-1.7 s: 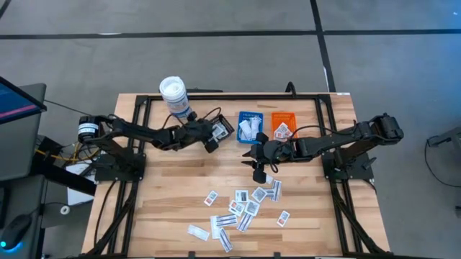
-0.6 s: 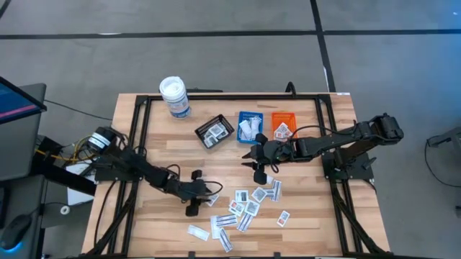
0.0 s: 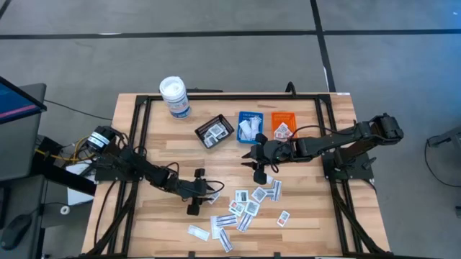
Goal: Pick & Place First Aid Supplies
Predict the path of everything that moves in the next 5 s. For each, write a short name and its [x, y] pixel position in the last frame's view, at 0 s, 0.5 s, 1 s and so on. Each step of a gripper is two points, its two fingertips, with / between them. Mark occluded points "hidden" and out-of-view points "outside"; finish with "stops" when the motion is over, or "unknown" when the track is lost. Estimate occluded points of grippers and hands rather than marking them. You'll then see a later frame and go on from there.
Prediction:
small white and red packet: [213, 198] [219, 195] [219, 188] [221, 181] [223, 178] stops
left gripper: [213, 195]/[211, 201] [219, 194]/[218, 197] [220, 186]/[220, 188] [222, 178]/[222, 179] [223, 175]/[223, 176] stops
right gripper: [241, 157]/[241, 163] [241, 157]/[241, 163] [238, 163]/[238, 169] [229, 167]/[229, 174] [224, 169]/[224, 175] [223, 171]/[224, 174] stops

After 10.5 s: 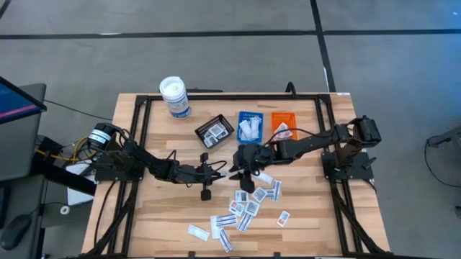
small white and red packet: [224, 174] [225, 173] [227, 169] [228, 167] [228, 166] [228, 166] [228, 166] [227, 165] [227, 165] [227, 164] [235, 159]
left gripper: [225, 176]/[225, 177] [226, 175]/[226, 176] [228, 171]/[228, 173] [229, 168]/[229, 170] stops
right gripper: [228, 171]/[228, 178] [225, 166]/[225, 177] [226, 165]/[226, 173] [227, 163]/[227, 169] [225, 163]/[226, 170] [224, 164]/[225, 169] [226, 164]/[226, 167] [225, 162]/[225, 167] [225, 161]/[225, 165] [229, 161]/[228, 164] [237, 156]/[237, 158]

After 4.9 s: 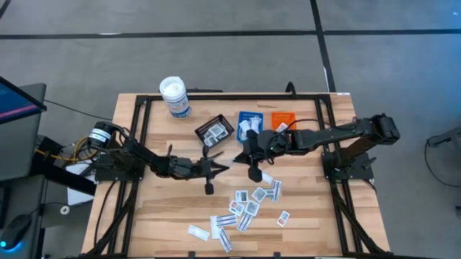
small white and red packet: [230, 163] [252, 143] [275, 136] [284, 133] [283, 132] [283, 132] [283, 132] [283, 132] [283, 132] [283, 132] hidden
white wrapped bandage: [263, 176] [263, 176] [263, 176] [263, 176] [263, 176] [263, 176] [262, 177] [261, 178] [261, 179] [257, 164] hidden
right gripper: [233, 160]/[233, 162] [253, 141]/[253, 143] [273, 133]/[274, 135] [276, 138]/[277, 141] [268, 152]/[268, 157] [259, 165]/[259, 173] [256, 169]/[255, 177] [254, 173]/[252, 179] [256, 176]/[255, 180] [252, 161]/[251, 164] [248, 133]/[246, 136]

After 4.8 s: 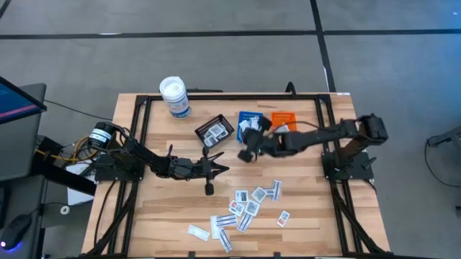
white wrapped bandage: [252, 148] hidden hidden [253, 131] stops
blue-striped wrapped bandage: [276, 190] [276, 190] [276, 190] [276, 190] hidden hidden [265, 171] [254, 137] [254, 129] stops
blue-striped wrapped bandage: [268, 192] [268, 192] [268, 192] [268, 192] [268, 192] [268, 192] [261, 189] [253, 186] stops
right gripper: [247, 145]/[246, 147] [248, 126]/[245, 131] [256, 138]/[253, 144] [273, 169]/[274, 175] [273, 181]/[277, 187] [271, 186]/[274, 191] [263, 168]/[265, 171] [254, 134]/[255, 137] [253, 127]/[255, 130] [251, 130]/[254, 133] [247, 142]/[250, 148]

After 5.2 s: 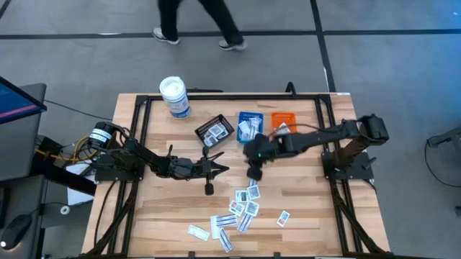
blue-striped wrapped bandage: [253, 186] [253, 186] [253, 186] [252, 186] [251, 187] [249, 179] [251, 178] [253, 176] [243, 187] [237, 189] [237, 189]
square white wipe packet: [254, 192] [254, 192] [254, 192] [252, 192] [251, 193] [249, 184] [251, 182] [253, 181] [243, 190] [238, 192] [238, 193]
left gripper: [230, 168]/[230, 169] [230, 168]/[230, 169] [230, 168]/[230, 169] [230, 168]/[230, 169] [230, 168]/[230, 169] [230, 168]/[230, 169] [230, 170]/[230, 172] [230, 173]/[230, 175] [230, 176]/[230, 180] [231, 186]/[231, 189] [233, 189]/[233, 191]
right gripper: [245, 153]/[246, 160] [253, 176]/[254, 183] [251, 185]/[254, 192] [251, 187]/[252, 191] [250, 189]/[251, 191] [249, 178]/[250, 181] [251, 176]/[252, 178] [254, 174]/[254, 176] [244, 184]/[244, 186] [238, 186]/[238, 188] [238, 186]/[238, 189]

